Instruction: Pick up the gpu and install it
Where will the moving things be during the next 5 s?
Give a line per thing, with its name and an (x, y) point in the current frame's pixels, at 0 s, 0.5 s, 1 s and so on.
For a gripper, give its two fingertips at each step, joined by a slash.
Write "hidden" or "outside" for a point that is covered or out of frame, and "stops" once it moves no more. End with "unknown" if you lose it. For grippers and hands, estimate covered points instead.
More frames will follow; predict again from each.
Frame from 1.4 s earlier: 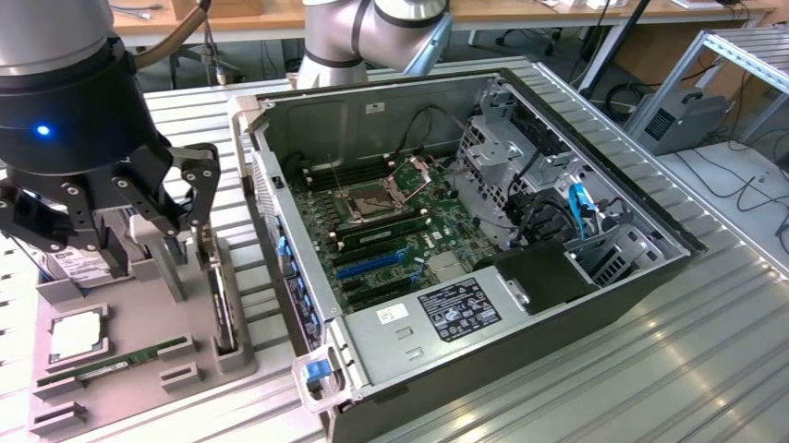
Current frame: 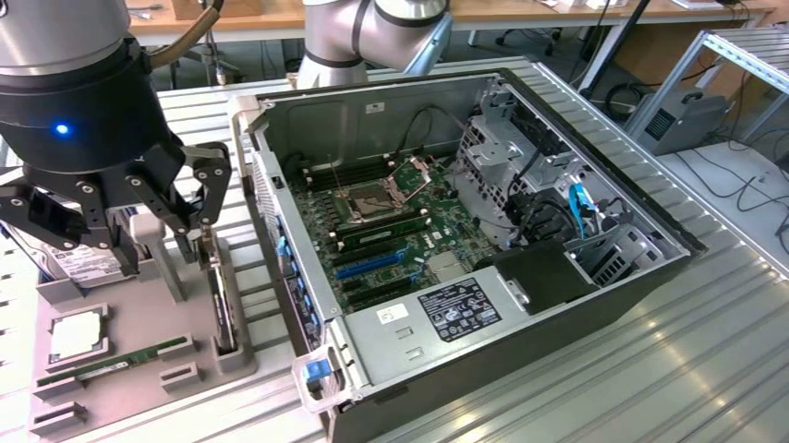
gripper: (190, 255)/(138, 265) (193, 254)/(141, 265) (196, 253)/(144, 264) (199, 253)/(148, 264) (202, 252)/(151, 263) (206, 252)/(155, 262) (209, 251)/(158, 262) (212, 251)/(161, 261) (214, 250)/(164, 261) stops

